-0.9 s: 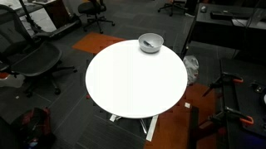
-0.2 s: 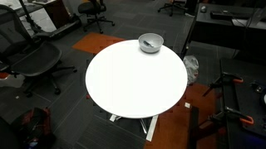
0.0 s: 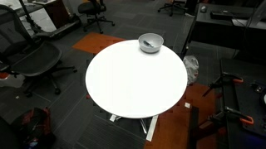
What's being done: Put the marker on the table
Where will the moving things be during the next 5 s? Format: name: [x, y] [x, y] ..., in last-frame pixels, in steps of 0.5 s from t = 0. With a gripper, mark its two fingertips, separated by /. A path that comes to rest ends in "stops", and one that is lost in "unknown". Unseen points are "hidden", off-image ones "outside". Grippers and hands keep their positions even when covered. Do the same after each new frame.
gripper: [240, 0]/[250, 4] outside/[219, 0] [189, 4]/[183, 10] [173, 15]/[165, 21] [165, 23]/[156, 29] [161, 29]/[153, 35] [159, 35]/[151, 41] [157, 37]/[148, 43] [155, 39]/[146, 45] [154, 40]/[145, 46] [152, 43]/[147, 46]

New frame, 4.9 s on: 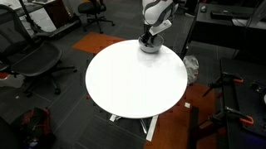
teal-capped marker: [149, 44] [148, 40] [148, 37] [149, 32] [156, 30] [168, 35] [177, 44] [175, 50] [173, 56] [171, 62] [168, 66]
gripper: [152, 42]/[146, 46] [150, 44]/[148, 45] [148, 38]/[146, 39] [146, 28]/[144, 29] [152, 26]/[149, 27] [166, 32]/[164, 33] [174, 41]/[172, 43] [173, 50]/[171, 51] [172, 55]/[170, 57] [168, 59]/[166, 61] [166, 59]/[162, 63]

